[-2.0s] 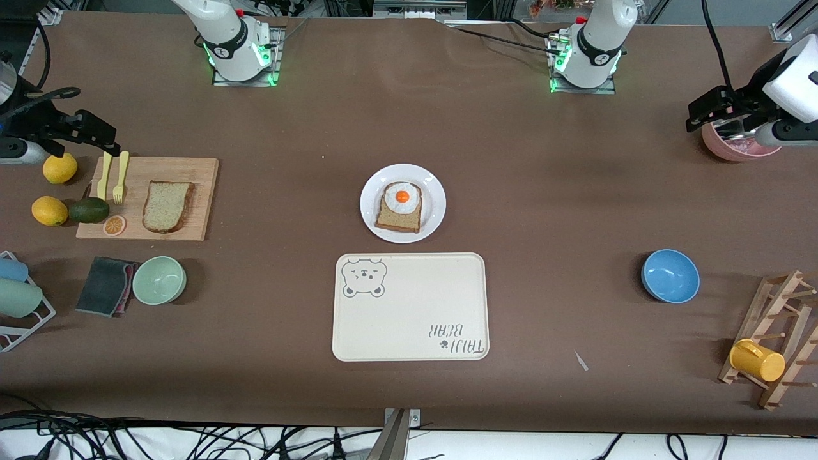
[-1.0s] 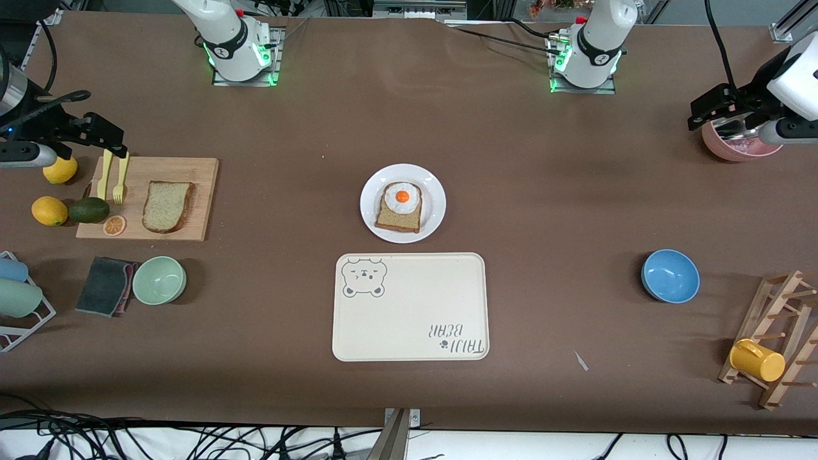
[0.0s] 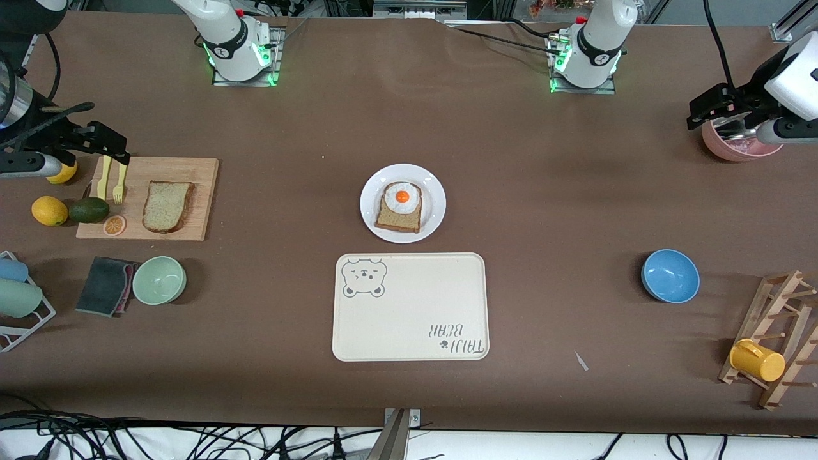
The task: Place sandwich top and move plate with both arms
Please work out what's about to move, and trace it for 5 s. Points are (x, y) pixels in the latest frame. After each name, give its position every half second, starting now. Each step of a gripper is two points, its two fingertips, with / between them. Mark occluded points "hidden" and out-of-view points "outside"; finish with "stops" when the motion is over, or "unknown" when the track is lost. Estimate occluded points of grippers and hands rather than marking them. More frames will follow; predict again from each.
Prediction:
plain bread slice: (166, 206) (166, 206) (166, 206) (166, 206) (166, 206) (166, 206) (166, 206) (166, 206) hidden (297, 194) (388, 194)
robot's right gripper: (76, 161)/(125, 160) (76, 161)/(126, 160) (91, 169)/(139, 168) (128, 203)/(171, 202) (157, 215)/(191, 216) (163, 214)/(187, 215) (175, 214)/(179, 214) (164, 217)/(167, 217) (196, 215)/(199, 215) (304, 208)/(306, 208) (390, 203)/(392, 205)

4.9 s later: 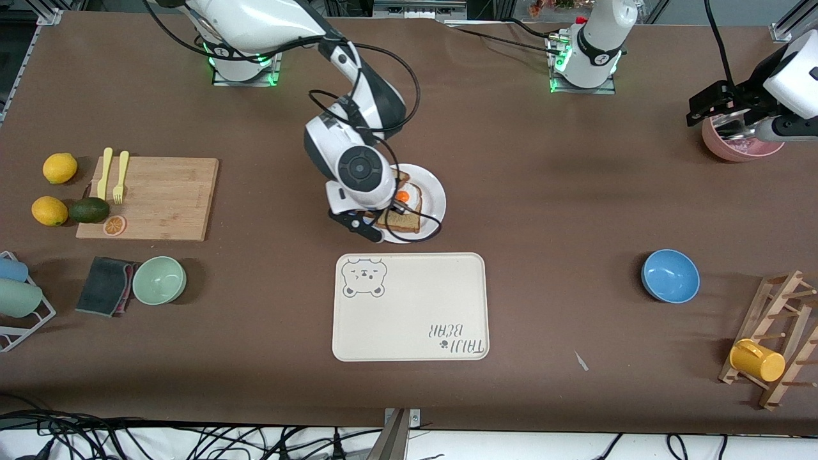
robot's left gripper: (690, 120)/(743, 119) (691, 120)/(745, 119) (691, 121)/(744, 120) (690, 127)/(743, 126) (680, 151)/(731, 150) (665, 171)/(713, 171) (656, 181)/(702, 181) (645, 191)/(690, 191) (610, 209)/(652, 211) (554, 216)/(589, 219) (491, 215)/(517, 217)
robot's right gripper: (381, 202)/(383, 203) (399, 208)/(401, 209) (394, 208)/(412, 218) (352, 227)/(386, 240) (264, 239)/(306, 242) (165, 230)/(209, 225) (108, 184)/(156, 180) (84, 164)/(133, 161) (87, 155)/(136, 153) stops

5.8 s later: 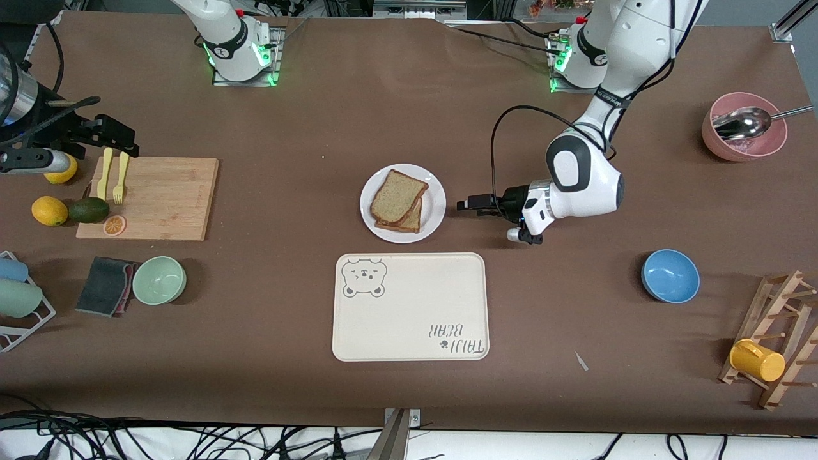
plain bread slice: (397, 197) (397, 197) (397, 197) (397, 197) (397, 196) (399, 204) (403, 222) (407, 241) (411, 267) (414, 294) (415, 304)
white round plate: (403, 203) (403, 203) (403, 203) (403, 203) (403, 203) (404, 210) (408, 228) (412, 246) (416, 270) (420, 295) (422, 304)
toast with fried egg: (400, 208) (400, 208) (400, 208) (400, 208) (399, 208) (401, 215) (406, 233) (411, 251) (415, 276) (420, 302) (422, 312)
robot's left gripper: (457, 207)/(475, 212) (440, 200)/(455, 209) (433, 196)/(447, 207) (431, 197)/(440, 203) (433, 198)/(435, 199) (434, 198)/(435, 199) (433, 203)/(433, 204) (441, 230)/(441, 230) (451, 263)/(452, 263) (450, 284)/(451, 284) (448, 285)/(450, 285)

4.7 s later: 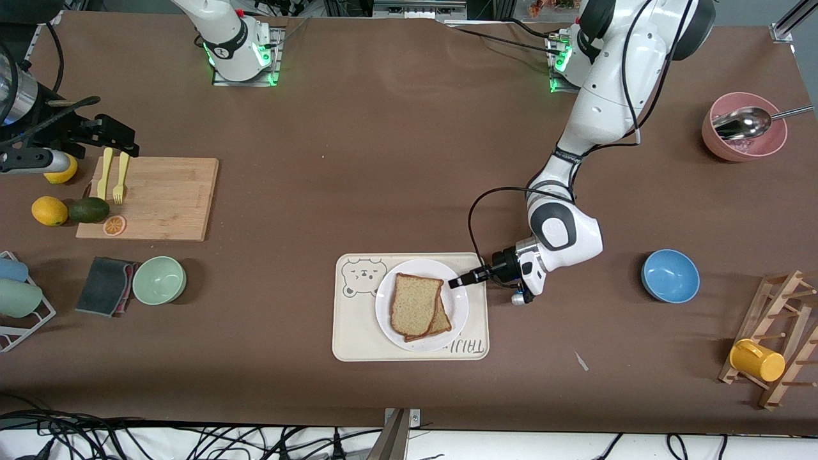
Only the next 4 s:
robot's left gripper: (449, 285)/(450, 285) (447, 286)/(451, 284) (450, 284)/(457, 282) (473, 273)/(482, 271) (518, 244)/(534, 245) (563, 206)/(595, 211) (612, 162)/(654, 170) (653, 133)/(702, 137) (676, 130)/(729, 131)

